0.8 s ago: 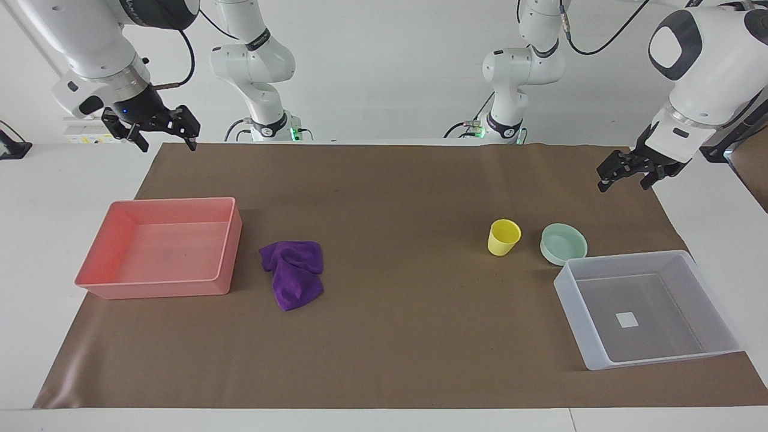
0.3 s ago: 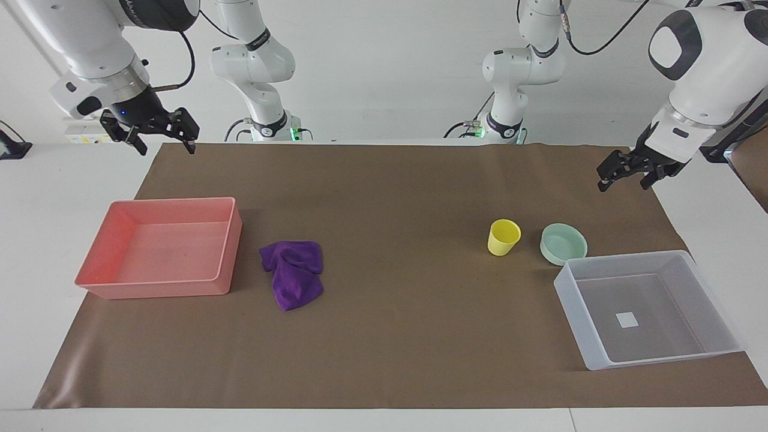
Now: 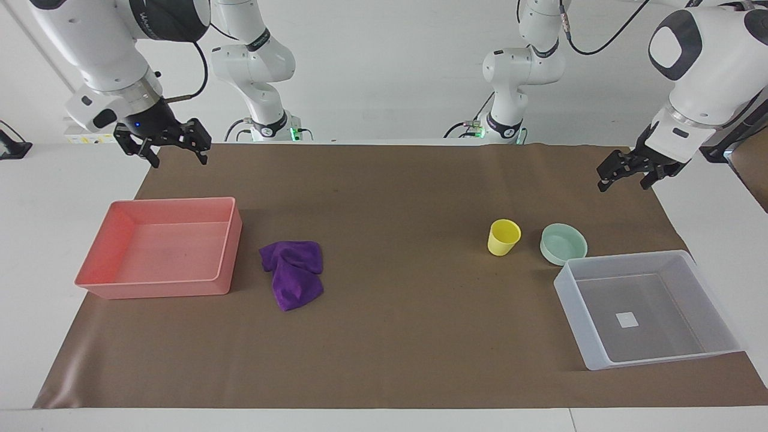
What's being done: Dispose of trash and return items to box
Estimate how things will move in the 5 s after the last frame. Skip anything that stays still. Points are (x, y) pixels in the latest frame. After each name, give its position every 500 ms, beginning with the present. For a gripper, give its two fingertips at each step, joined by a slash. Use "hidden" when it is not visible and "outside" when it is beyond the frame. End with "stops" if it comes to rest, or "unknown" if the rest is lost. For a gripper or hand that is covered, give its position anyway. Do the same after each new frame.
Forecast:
purple cloth: (294, 272) (294, 272) (294, 272) (294, 273) (296, 273) (287, 257) (258, 223) (195, 203) (172, 213) (187, 241) (191, 247)
mint green bowl: (563, 244) (563, 244) (563, 244) (563, 244) (561, 244) (596, 218) (636, 281) (622, 307) (616, 311) stops
robot's left gripper: (605, 187)/(645, 185) (605, 187)/(645, 185) (598, 207)/(633, 203) (572, 234)/(601, 228) (571, 243)/(579, 242) (613, 212)/(615, 211) (659, 273)/(660, 272) (632, 304)/(636, 302) (620, 274)/(647, 266) (518, 231)/(548, 225) (512, 241)/(522, 239)
robot's right gripper: (160, 165)/(204, 162) (222, 220)/(263, 214) (250, 260)/(287, 252) (268, 278)/(302, 270) (285, 275)/(292, 274) (280, 248)/(282, 248) (248, 207)/(250, 206) (175, 178)/(178, 177) (150, 198)/(153, 198) (166, 221)/(175, 221) (146, 217)/(184, 215)

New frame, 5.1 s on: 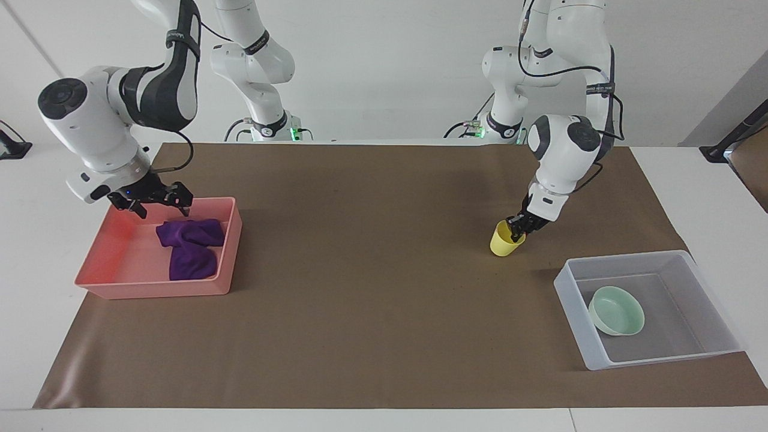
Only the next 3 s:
yellow cup: (506, 238) (536, 230) (656, 269) (638, 298) (626, 303) stops
robot's left gripper: (514, 241)/(521, 239) (545, 226)/(546, 226) (664, 268)/(665, 268) (643, 299)/(643, 299) (636, 301)/(638, 300) (616, 286)/(641, 277) (588, 207)/(622, 201)
robot's right gripper: (145, 214)/(185, 213) (133, 178)/(177, 175) (137, 148)/(181, 145) (145, 149)/(188, 145) (166, 145)/(210, 144) (173, 148)/(216, 146) (174, 148)/(216, 147)

